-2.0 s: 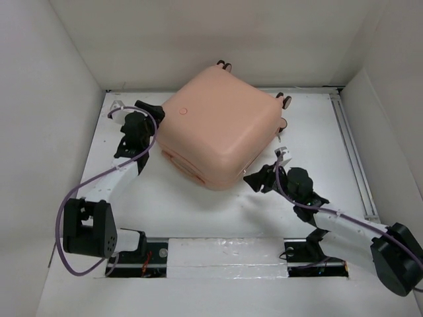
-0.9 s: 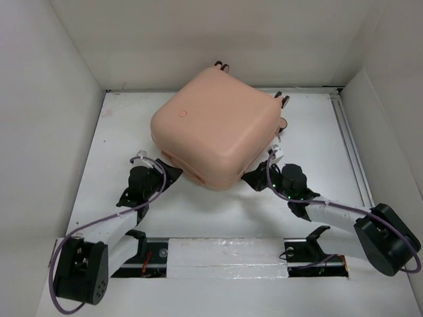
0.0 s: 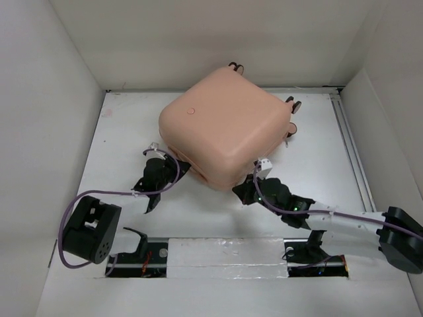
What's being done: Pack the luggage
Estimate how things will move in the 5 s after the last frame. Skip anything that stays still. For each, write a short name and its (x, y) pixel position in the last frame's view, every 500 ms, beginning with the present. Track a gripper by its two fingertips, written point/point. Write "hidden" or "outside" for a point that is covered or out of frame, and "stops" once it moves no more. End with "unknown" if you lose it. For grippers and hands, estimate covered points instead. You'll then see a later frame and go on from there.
pink hard-shell suitcase: (225, 127) (229, 127) (233, 126) (234, 126) (234, 127) (233, 131) (231, 130) (215, 128) (211, 129) stops
robot's left gripper: (188, 166)/(190, 164) (195, 170)/(198, 168) (201, 174)/(204, 172) (208, 182)/(212, 179) (182, 170)/(197, 163) (146, 104)/(159, 89) (164, 137)/(175, 124) (156, 166)/(167, 154) (155, 169)/(166, 159) (157, 163)/(161, 159) (166, 171)/(169, 168)
robot's right gripper: (232, 189)/(232, 189) (223, 191)/(223, 191) (213, 184)/(213, 184) (210, 178)/(210, 178) (214, 178)/(216, 177) (295, 125)/(295, 125) (285, 133)/(285, 133) (259, 104)/(259, 104) (263, 118)/(263, 118) (242, 182)/(247, 180) (235, 174)/(240, 172)

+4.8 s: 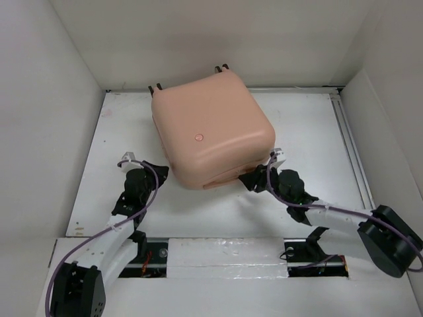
pink hard-shell suitcase: (211, 129) (211, 129) (212, 130) (217, 131) (221, 134) (226, 137) (226, 138) (219, 137) (198, 128) (203, 140) (202, 140)
robot's left gripper: (163, 170)/(166, 167) (168, 169)/(171, 167) (171, 169)/(173, 168) (180, 181)/(183, 180) (159, 150)/(171, 137) (158, 112)/(165, 94) (166, 109)/(167, 97) (151, 121)/(151, 110) (135, 142)/(136, 131) (129, 148)/(131, 136) (125, 142)/(126, 131)
robot's right gripper: (239, 176)/(244, 174) (233, 171)/(234, 171) (223, 182)/(223, 182) (192, 190)/(192, 190) (207, 194)/(207, 194) (223, 205)/(223, 205) (224, 206)/(224, 206) (232, 196)/(232, 196) (249, 164)/(249, 164) (240, 192)/(240, 192) (233, 199)/(233, 199)

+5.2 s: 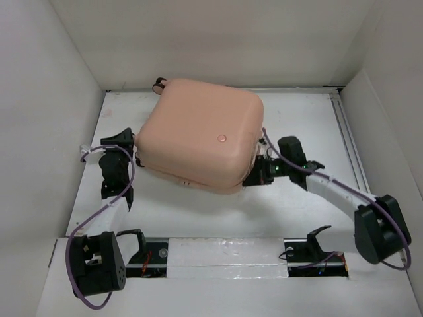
pink hard-shell suitcase: (200, 136) (201, 126) (201, 116) (219, 123) (235, 121) (243, 118) (247, 118) (245, 119) (245, 127) stops
robot's left gripper: (127, 140)/(129, 130) (133, 145)/(135, 135) (150, 142)/(152, 132) (160, 145)/(162, 136) (188, 151)/(192, 142) (200, 148)/(205, 140) (213, 154)/(222, 146) (207, 135)/(219, 137) (158, 121)/(169, 106) (169, 111)/(172, 97) (177, 108)/(178, 97)
robot's right gripper: (241, 181)/(241, 181) (234, 195)/(234, 195) (254, 142)/(254, 142) (217, 169)/(217, 169) (216, 174)/(216, 174) (221, 169)/(221, 169) (229, 170)/(229, 170) (223, 173)/(223, 173) (235, 185)/(235, 185) stops

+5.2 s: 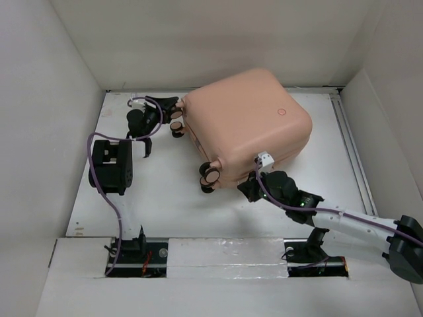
pink hard-shell suitcase: (245, 127) (223, 123) (223, 119) (222, 116) (230, 113) (235, 113) stops
robot's left gripper: (177, 105)/(177, 98) (158, 129)/(157, 122) (155, 147)/(156, 141) (163, 144)/(165, 136) (218, 157)/(223, 153) (214, 157)/(219, 153) (201, 156)/(206, 152) (203, 156)/(208, 152) (203, 156)/(208, 152) (203, 157)/(207, 153) (208, 157)/(213, 153)
robot's right gripper: (237, 187)/(237, 187) (243, 174)/(243, 174) (236, 180)/(236, 180) (243, 169)/(243, 169) (238, 168)/(238, 168) (262, 154)/(263, 154) (269, 154)/(276, 155) (268, 154)/(274, 155) (269, 151)/(276, 152) (268, 148)/(269, 149) (241, 157)/(241, 157)

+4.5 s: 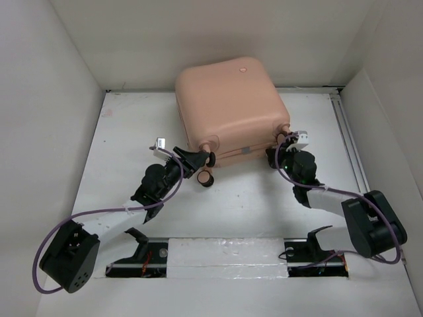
robot's left gripper: (203, 157)/(207, 153) (208, 157)/(213, 153) (222, 160)/(225, 156) (216, 154)/(221, 149) (193, 147)/(199, 146) (206, 170)/(215, 170) (211, 165)/(222, 165) (213, 161)/(221, 161) (220, 161)/(222, 161) (214, 160)/(216, 160) (216, 166)/(224, 167)
robot's right gripper: (268, 148)/(269, 148) (241, 157)/(241, 157) (212, 169)/(212, 169) (195, 172)/(200, 171) (209, 198)/(218, 193) (219, 155)/(240, 151) (215, 155)/(235, 150) (216, 150)/(227, 147) stops

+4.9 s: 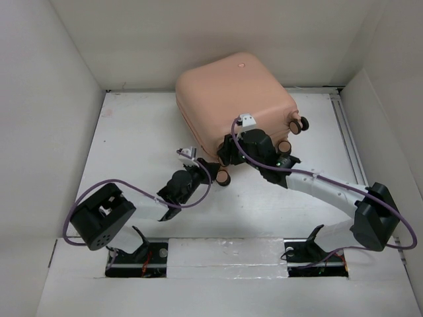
pink hard-shell suitcase: (236, 108) (236, 108) (236, 108) (236, 108) (236, 109) (235, 110) (235, 110) (234, 111) (232, 113) (229, 117) (227, 119)
robot's left gripper: (215, 163)/(219, 163) (219, 164)/(229, 165) (220, 162)/(222, 162) (218, 165)/(220, 165) (196, 162)/(198, 162) (206, 165)/(215, 166) (216, 163)/(226, 165) (220, 163)/(222, 163) (211, 167)/(213, 167) (193, 163)/(195, 163) (150, 152)/(169, 138)
robot's right gripper: (218, 152)/(228, 149) (218, 153)/(228, 149) (217, 153)/(227, 150) (217, 154)/(227, 150) (218, 155)/(228, 152) (218, 155)/(228, 152) (218, 156)/(228, 152) (217, 156)/(226, 153) (214, 161)/(223, 158) (217, 165)/(225, 162) (211, 167)/(220, 163)

